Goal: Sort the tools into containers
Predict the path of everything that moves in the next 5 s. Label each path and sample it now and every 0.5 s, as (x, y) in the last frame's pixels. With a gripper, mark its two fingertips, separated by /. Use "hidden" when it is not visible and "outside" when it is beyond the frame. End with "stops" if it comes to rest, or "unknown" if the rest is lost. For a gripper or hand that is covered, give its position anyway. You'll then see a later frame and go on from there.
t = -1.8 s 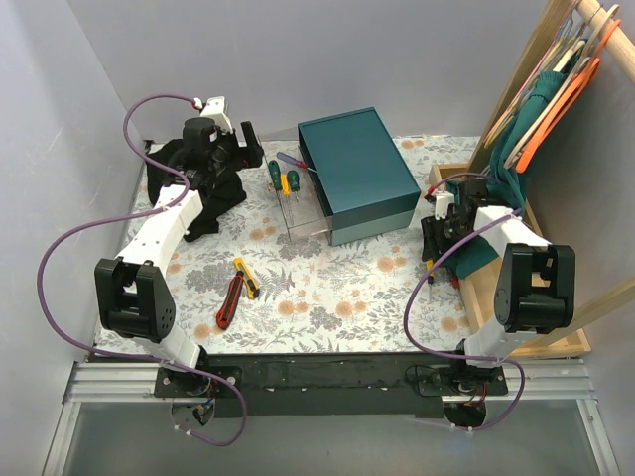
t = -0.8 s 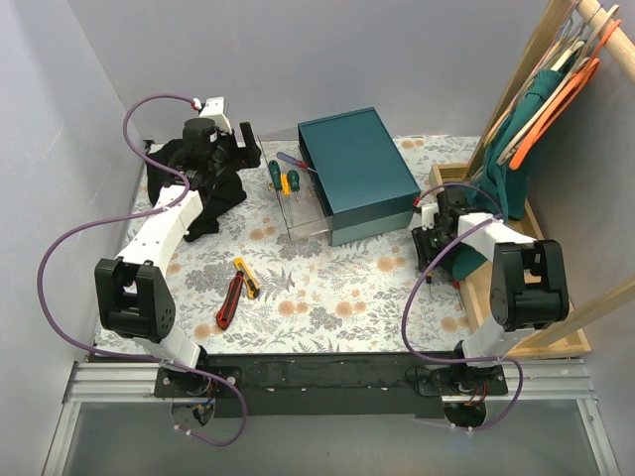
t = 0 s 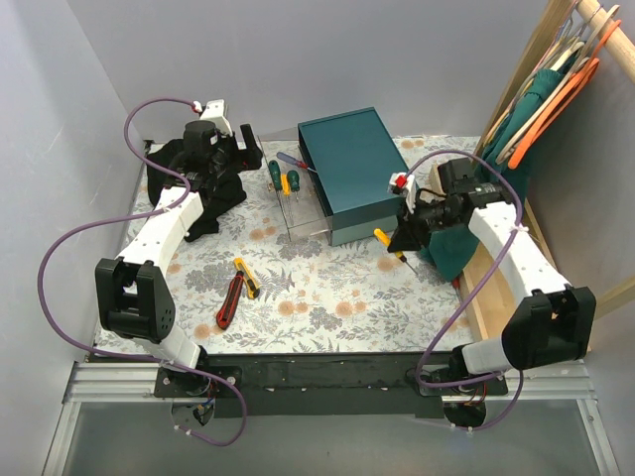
yellow screwdriver: (395, 251) (339, 185) (311, 189) (301, 192) stops
blue and red screwdriver: (455, 283) (455, 283) hidden (455, 283) (455, 283) (455, 283) (455, 283) (440, 289) (407, 299) (390, 301) (389, 299)
robot's right gripper: (388, 247)/(389, 243) (335, 175)/(338, 172) (301, 167)/(314, 160) (382, 203)/(392, 193) (422, 292)/(424, 285) (440, 293)/(449, 277) (445, 287)/(456, 270) (433, 303)/(443, 289) (398, 311)/(403, 296) (383, 307)/(388, 292) (385, 298)/(387, 293)

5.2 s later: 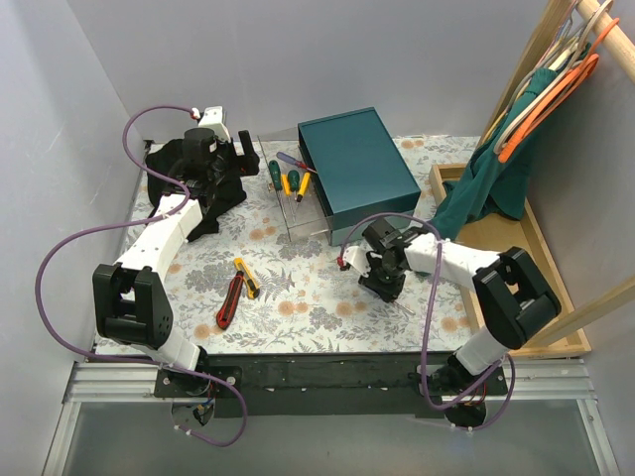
blue and red screwdriver: (390, 298) (356, 224) (304, 170) (297, 204) (301, 209) (305, 207) hidden hidden hidden hidden hidden
clear plastic drawer: (296, 188) (296, 188) (296, 188) (296, 188) (299, 187) (322, 181) (343, 175) stops
clear plastic drawer: (345, 192) (345, 192) (345, 192) (345, 192) (345, 192) (345, 192) (345, 192) (345, 192) (331, 195) (297, 203) (296, 203)
robot's left gripper: (227, 161)/(258, 157) (217, 163)/(250, 158) (217, 171)/(250, 167) (247, 192)/(253, 192) (274, 193)/(276, 193) (312, 188)/(313, 188) (305, 191)/(316, 189) (303, 193)/(313, 190) (273, 201)/(286, 197) (236, 215)/(257, 212) (224, 280)/(242, 290)
robot's right gripper: (385, 299)/(387, 294) (355, 229)/(355, 222) (298, 168)/(301, 164) (336, 147)/(340, 145) (369, 156)/(369, 156) (365, 166)/(365, 166) stops

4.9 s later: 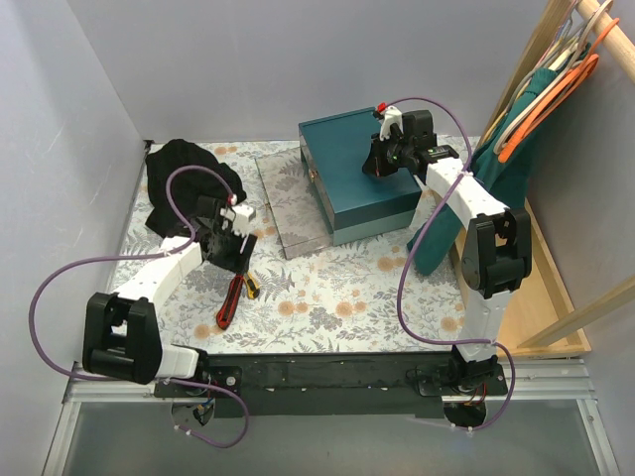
red utility knife: (229, 300) (229, 300) (237, 273) (284, 201) (302, 217) stops
yellow utility knife: (247, 278) (247, 278) (248, 278) (248, 278) (248, 278) (248, 279) (250, 286) (253, 277) (264, 251) (284, 198) (313, 196)
robot's left gripper: (227, 261)/(247, 269) (226, 283)/(241, 290) (243, 249)/(252, 255) (288, 177)/(296, 178) (252, 186)/(275, 181) (230, 280)/(251, 281) (237, 284)/(257, 285) (258, 288)/(260, 288) (257, 253)/(259, 253) (280, 189)/(287, 187) (262, 202)/(264, 202)
robot's right gripper: (365, 169)/(365, 169) (365, 169)/(365, 169) (367, 171)/(367, 171) (368, 171)/(368, 171) (373, 174)/(373, 174) (374, 174)/(374, 174) (378, 176)/(378, 176) (378, 177)/(378, 177) stops

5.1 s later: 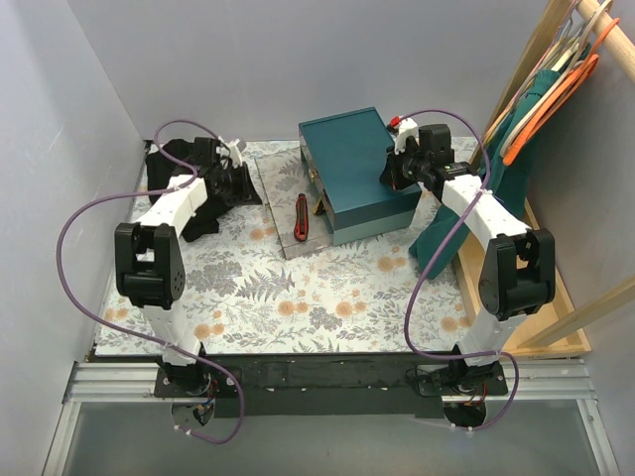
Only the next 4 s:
red utility knife: (302, 217) (304, 216) (315, 213) hidden hidden hidden hidden hidden hidden
clear plastic drawer: (344, 175) (344, 175) (344, 175) (343, 175) (332, 175) (321, 177) stops
clear plastic drawer: (296, 203) (299, 202) (320, 198) (342, 192) (332, 193) (322, 194) stops
teal drawer cabinet: (358, 176) (358, 176) (358, 176) (356, 176) (343, 176) (331, 178) stops
robot's left gripper: (262, 202)/(263, 202) (277, 226)/(279, 226) (298, 220)/(300, 220) (327, 232)/(328, 232) (327, 230)/(330, 231) (290, 198)/(292, 199) (244, 148)/(246, 148) (220, 140)/(240, 139) (220, 149)/(247, 147)
robot's right gripper: (383, 179)/(383, 179) (387, 174)/(387, 174) (420, 146)/(420, 146) (397, 147)/(397, 147) (375, 148)/(375, 148) (365, 139)/(366, 138) (394, 135)/(400, 133) (389, 198)/(407, 190) (399, 225)/(429, 218)

